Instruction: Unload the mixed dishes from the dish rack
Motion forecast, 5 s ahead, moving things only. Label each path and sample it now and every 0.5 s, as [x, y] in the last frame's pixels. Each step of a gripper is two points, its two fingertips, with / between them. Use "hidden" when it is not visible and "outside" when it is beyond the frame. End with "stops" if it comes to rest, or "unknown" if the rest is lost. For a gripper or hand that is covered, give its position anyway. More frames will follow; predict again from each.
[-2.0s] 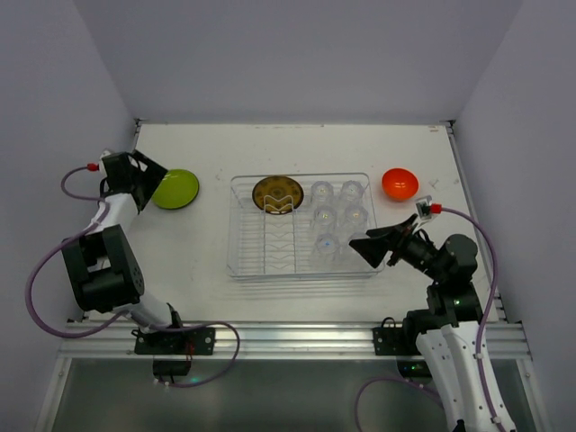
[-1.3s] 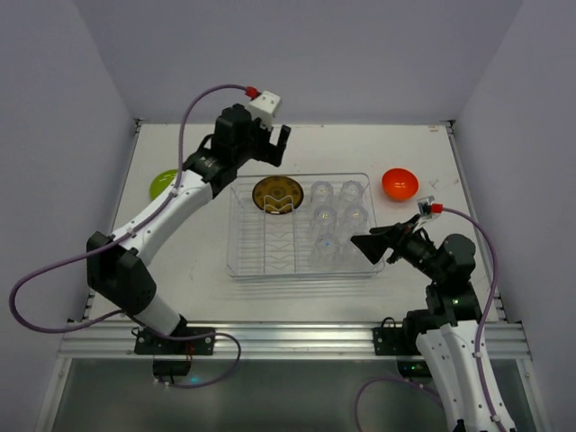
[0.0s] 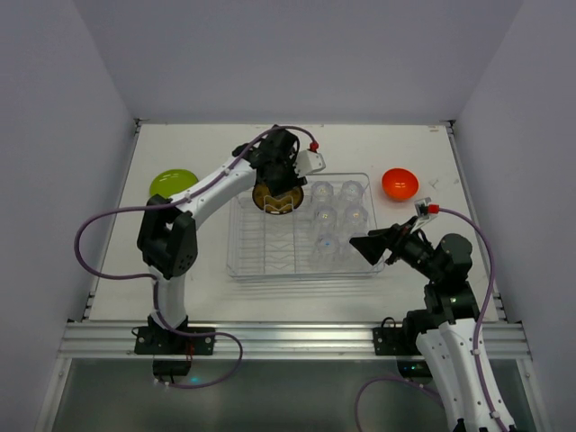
yellow patterned plate: [277, 194] [278, 195] [263, 174] [224, 122] [153, 166] [156, 179] [164, 182] [171, 186] [173, 187] stops
robot's left gripper: [277, 173]/[282, 189] [276, 184]/[276, 185] [274, 171]/[274, 172] [204, 122]/[205, 123] [141, 178]/[141, 178] [148, 184]/[148, 184] [151, 188]/[152, 186] [155, 198]/[166, 185] [152, 196]/[173, 176] [150, 194]/[171, 176] [153, 203]/[176, 187]

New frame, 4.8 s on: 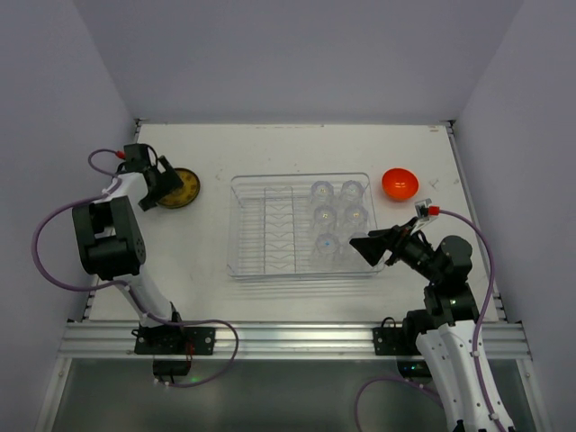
clear glass: [325, 249] [325, 249] [325, 249] [325, 249] [325, 249] [325, 249] [325, 249] [325, 249] [327, 249] [323, 222] [317, 204]
robot's left gripper: [156, 204]/[179, 187] [143, 188]/[168, 172] [146, 187]/[178, 177] [147, 214]/[179, 205] [159, 216]/[191, 208] [164, 215]/[196, 210] [166, 216]/[198, 210] [167, 216]/[199, 210] [167, 216]/[199, 211] [223, 200]/[240, 206] [297, 209]/[294, 227]
robot's right gripper: [352, 240]/[368, 233] [352, 240]/[368, 233] [357, 231]/[376, 230] [324, 242]/[353, 239] [313, 237]/[344, 234] [311, 244]/[340, 241] [312, 247]/[337, 242] [313, 248]/[335, 242] [314, 246]/[335, 241] [331, 210]/[354, 208] [329, 207]/[342, 202]

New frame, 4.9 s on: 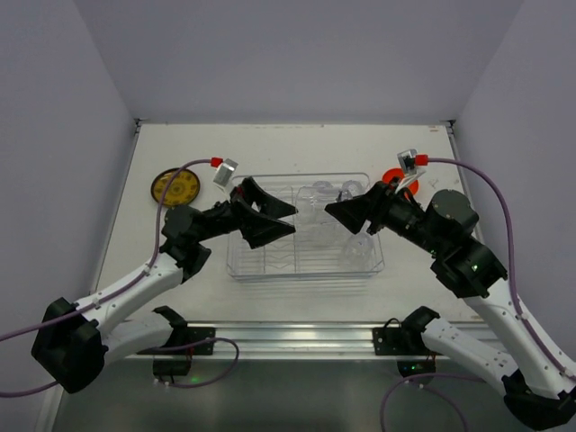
clear glass: [319, 203] [305, 215] hidden [183, 222] [187, 228] stops
robot's left gripper: [297, 210]/[294, 227] [302, 222]/[300, 229] [287, 200]/[287, 200] [184, 213]/[184, 213] [201, 232]/[202, 232] [192, 228]/[210, 227] [157, 200]/[191, 192] [148, 220]/[181, 210] [150, 220]/[182, 211] [157, 220]/[190, 212] [160, 220]/[192, 213]
robot's right gripper: [330, 206]/[343, 202] [317, 219]/[325, 210] [329, 210]/[349, 202] [348, 205]/[380, 205] [350, 210]/[381, 207] [346, 214]/[376, 210] [340, 216]/[370, 214] [317, 207]/[349, 210] [309, 207]/[339, 209] [311, 215]/[338, 216] [313, 221]/[335, 221]

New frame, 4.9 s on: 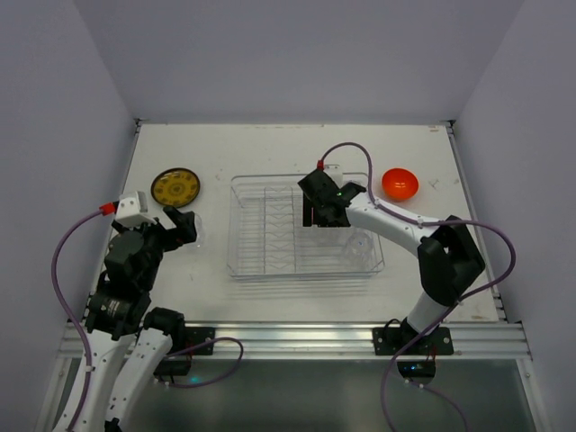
clear glass: [323, 223] [327, 227] [327, 220] [328, 227] [327, 232] [269, 199] hidden [146, 223] [150, 225] [151, 226] hidden
robot's left gripper: [159, 220]/[192, 212] [163, 220]/[196, 213] [239, 208]/[253, 216] [316, 238]/[310, 257] [316, 254]/[316, 254] [278, 214]/[278, 214] [143, 181]/[143, 181] [153, 214]/[153, 214] [163, 223]/[165, 222] [144, 214]/[173, 200] [156, 197]/[188, 190]
robot's right gripper: [313, 220]/[337, 221] [314, 221]/[337, 221] [324, 215]/[344, 214] [335, 241]/[343, 227] [331, 251]/[337, 232] [350, 230]/[370, 219] [345, 208]/[375, 208] [350, 211]/[380, 211] [352, 212]/[381, 212] [346, 213]/[375, 212] [343, 218]/[372, 218]

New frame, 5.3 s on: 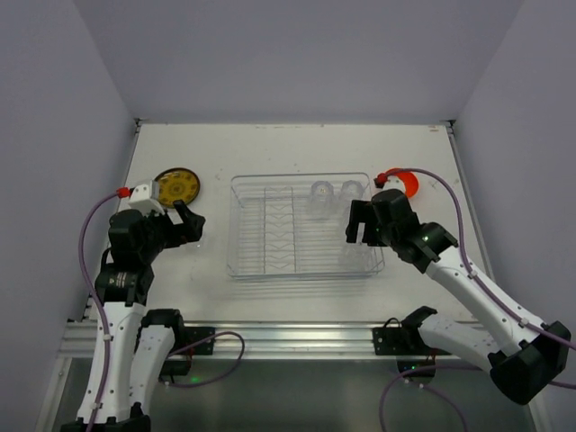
clear glass: [357, 249] [357, 249] [357, 249] [357, 249] [356, 249] [343, 240] [327, 231] [329, 230] [301, 223] hidden hidden
robot's left gripper: [172, 223]/[202, 218] [174, 217]/[204, 215] [179, 218]/[208, 217] [181, 218]/[210, 218] [183, 218]/[212, 219] [205, 219]/[230, 224] [292, 228]/[297, 241] [324, 244]/[324, 249] [318, 242]/[318, 242] [220, 223]/[221, 223] [200, 242]/[200, 242]
robot's right gripper: [348, 231]/[377, 233] [343, 240]/[374, 240] [342, 244]/[372, 243] [342, 248]/[366, 247] [342, 247]/[365, 246] [340, 237]/[362, 236] [328, 233]/[341, 227] [330, 243]/[337, 232] [334, 237]/[348, 226] [347, 224]/[375, 227] [356, 220]/[386, 224]

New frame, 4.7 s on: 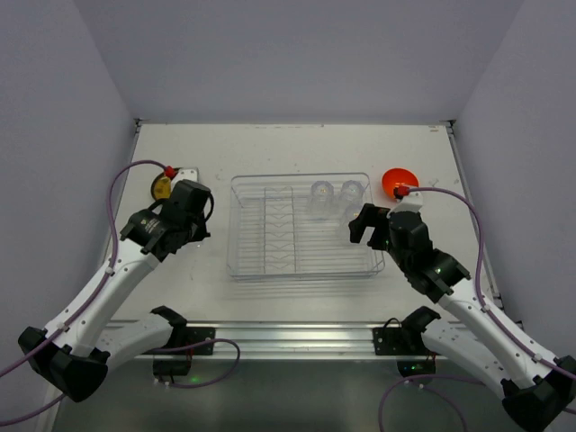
clear glass: [354, 221] [354, 221] [354, 221] [354, 221] [354, 221] [354, 221] [354, 221] [354, 221] [354, 223] [354, 226] [337, 222]
robot's left gripper: [198, 229]/[198, 229] [203, 256]/[203, 256] [206, 263]/[207, 263] [200, 258]/[210, 257] [178, 229]/[212, 225] [150, 220]/[184, 212] [145, 219]/[180, 210] [156, 219]/[190, 212] [162, 218]/[196, 212] [165, 218]/[199, 214] [175, 212]/[208, 213]
robot's right gripper: [351, 223]/[381, 227] [356, 221]/[385, 224] [354, 224]/[382, 226] [352, 225]/[380, 226] [347, 227]/[375, 227] [340, 223]/[371, 224] [342, 210]/[373, 213] [341, 216]/[367, 218] [342, 217]/[364, 218] [343, 221]/[365, 223] [336, 218]/[357, 219]

